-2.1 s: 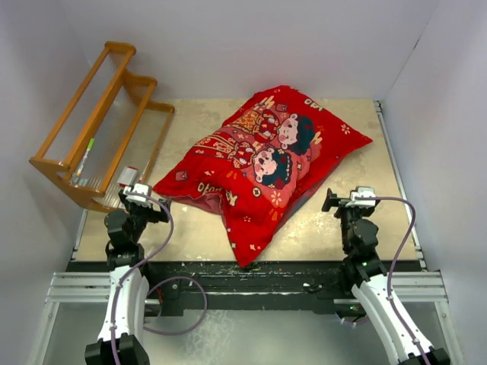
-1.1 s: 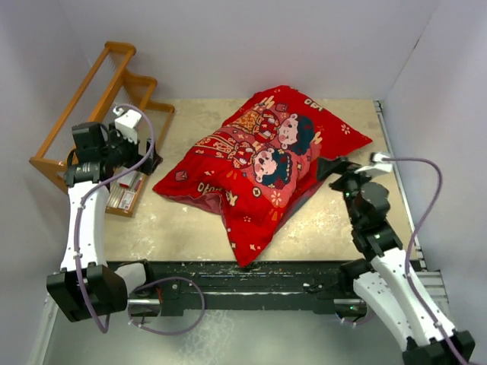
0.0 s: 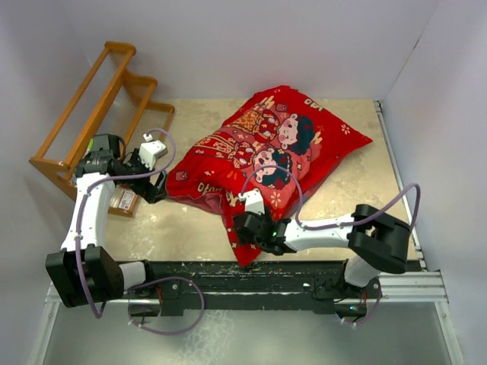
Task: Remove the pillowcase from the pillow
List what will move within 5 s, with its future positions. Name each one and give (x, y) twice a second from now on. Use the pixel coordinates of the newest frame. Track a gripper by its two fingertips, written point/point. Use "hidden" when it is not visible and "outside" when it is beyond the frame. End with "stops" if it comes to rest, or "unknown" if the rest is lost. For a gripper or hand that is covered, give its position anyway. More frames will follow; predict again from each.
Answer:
red patterned pillowcase: (260, 164) (261, 157) (262, 148) (264, 146) (266, 150) (266, 147) (266, 145) (251, 141) (235, 155) (234, 168) (233, 165)
robot's left gripper: (152, 180)/(168, 196) (154, 184)/(169, 201) (176, 182)/(186, 207) (209, 165)/(214, 182) (216, 162)/(221, 186) (239, 168)/(240, 176) (246, 162)/(246, 162) (210, 110)/(210, 110) (197, 135)/(197, 135) (214, 122)/(214, 122) (226, 124)/(226, 124)
robot's right gripper: (241, 233)/(259, 226) (240, 217)/(240, 217) (247, 163)/(247, 163) (254, 147)/(254, 147) (267, 173)/(267, 173) (261, 158)/(261, 158) (266, 145)/(266, 145) (249, 99)/(249, 99) (216, 83)/(222, 82) (263, 115)/(283, 116) (216, 177)/(233, 178)

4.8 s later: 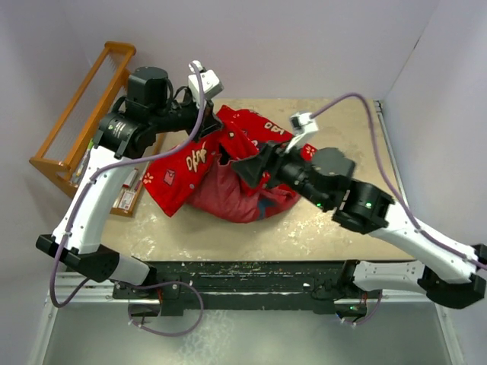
robot's left gripper: (224, 124)/(224, 124) (226, 128)/(226, 128) (228, 130)/(228, 130) (228, 131)/(228, 131) (227, 133)/(227, 133) (217, 129)/(217, 129) (215, 129)/(215, 129) (183, 96)/(183, 96) (192, 98)/(192, 98) (203, 115)/(203, 115) (204, 117)/(204, 117)
robot's right gripper: (232, 161)/(250, 157) (212, 182)/(229, 187) (231, 157)/(245, 166) (229, 162)/(240, 170) (233, 159)/(236, 161) (243, 166)/(243, 166) (246, 171)/(246, 171) (260, 202)/(260, 202) (266, 166)/(275, 168) (191, 210)/(203, 188) (206, 198)/(216, 179)

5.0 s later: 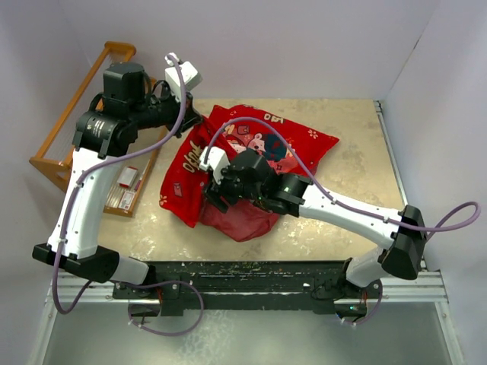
red patterned pillowcase: (242, 169) (243, 169) (243, 169) (242, 171) (240, 173) (241, 174) (242, 174) (242, 174) (243, 170) (245, 162) (245, 159)
robot's left gripper: (204, 117)/(204, 117) (202, 115)/(202, 115) (199, 113)/(199, 113) (192, 89)/(192, 89) (195, 118)/(195, 118) (196, 117)/(196, 117) (196, 123)/(196, 123) (195, 127)/(195, 127) (194, 127)/(194, 128) (191, 128)/(203, 151) (224, 173)/(224, 199)
robot's right gripper: (207, 199)/(216, 181) (212, 193)/(212, 193) (209, 221)/(209, 221) (216, 264)/(216, 264) (197, 245)/(212, 225) (199, 226)/(213, 207) (218, 227)/(230, 208) (217, 237)/(227, 215) (225, 217)/(225, 217) (235, 174)/(236, 174) (224, 162)/(225, 161)

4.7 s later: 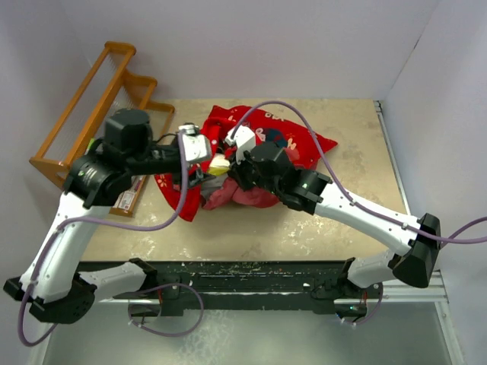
robot's left gripper: (212, 149)/(217, 175) (215, 164)/(216, 191) (211, 155)/(211, 182) (212, 164)/(212, 167) (212, 147)/(213, 150) (213, 149)/(214, 152) (214, 148)/(215, 151) (208, 141)/(209, 144) (213, 151)/(214, 154) (212, 159)/(213, 162) (218, 160)/(219, 163)
robot's right gripper: (229, 171)/(230, 170) (225, 164)/(226, 163) (226, 165)/(227, 164) (228, 165)/(241, 154) (255, 173)/(265, 166) (268, 177)/(268, 177) (288, 187)/(288, 187) (269, 183)/(285, 178) (245, 163)/(269, 150) (236, 157)/(262, 148) (261, 164)/(261, 164)

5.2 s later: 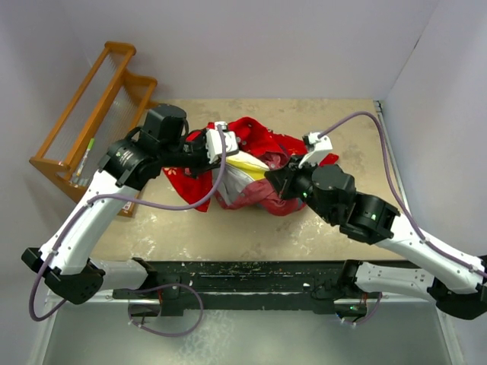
red patterned pillowcase: (248, 167) (259, 181) (259, 177) (260, 164) (265, 166) (260, 172) (254, 172) (251, 173) (250, 175) (246, 180) (241, 176)
white and yellow pillow: (248, 167) (257, 185) (253, 180) (248, 166) (251, 166) (244, 172) (235, 173) (233, 176) (231, 177) (228, 176) (222, 171)
robot's left gripper: (222, 159)/(223, 162) (208, 145)/(209, 148) (215, 179)/(217, 192) (183, 176)/(183, 176) (187, 175)/(191, 183) (167, 151)/(178, 189) (202, 159)/(201, 191) (211, 156)/(210, 189) (213, 175)/(213, 175) (201, 162)/(201, 162) (197, 152)/(197, 153)
robot's right gripper: (270, 171)/(270, 171) (288, 187)/(288, 187) (277, 168)/(277, 168) (288, 154)/(288, 154) (292, 151)/(292, 151) (278, 151)/(278, 151) (253, 158)/(253, 158) (243, 164)/(243, 164) (239, 164)/(243, 161) (262, 176)/(275, 166) (243, 191)/(243, 191)

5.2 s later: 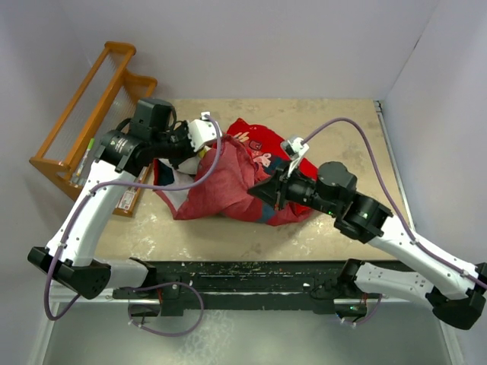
red patterned pillowcase: (239, 175) (233, 173) (226, 171) (219, 169) (212, 165) (209, 163) (214, 167) (226, 176) (236, 179) (239, 177) (242, 181)
white and yellow pillow: (221, 170) (217, 162) (213, 153) (207, 144) (198, 138) (198, 135) (209, 138) (227, 150) (236, 157) (240, 158) (248, 169)
robot's left gripper: (196, 152)/(196, 152) (194, 149)/(194, 149) (176, 120)/(176, 120) (160, 86)/(160, 87) (165, 79)/(165, 79) (178, 81)/(178, 81) (170, 69)/(195, 99) (161, 108)/(184, 134) (193, 144)/(193, 144) (197, 131)/(197, 131) (209, 123)/(210, 124)
robot's right gripper: (248, 189)/(248, 189) (271, 192)/(271, 192) (291, 198)/(291, 198) (294, 182)/(294, 182) (253, 130)/(283, 114) (199, 157)/(221, 130) (231, 125)/(232, 125) (282, 146)/(283, 146) (273, 151)/(282, 145) (259, 120)/(284, 93) (210, 158)/(225, 129)

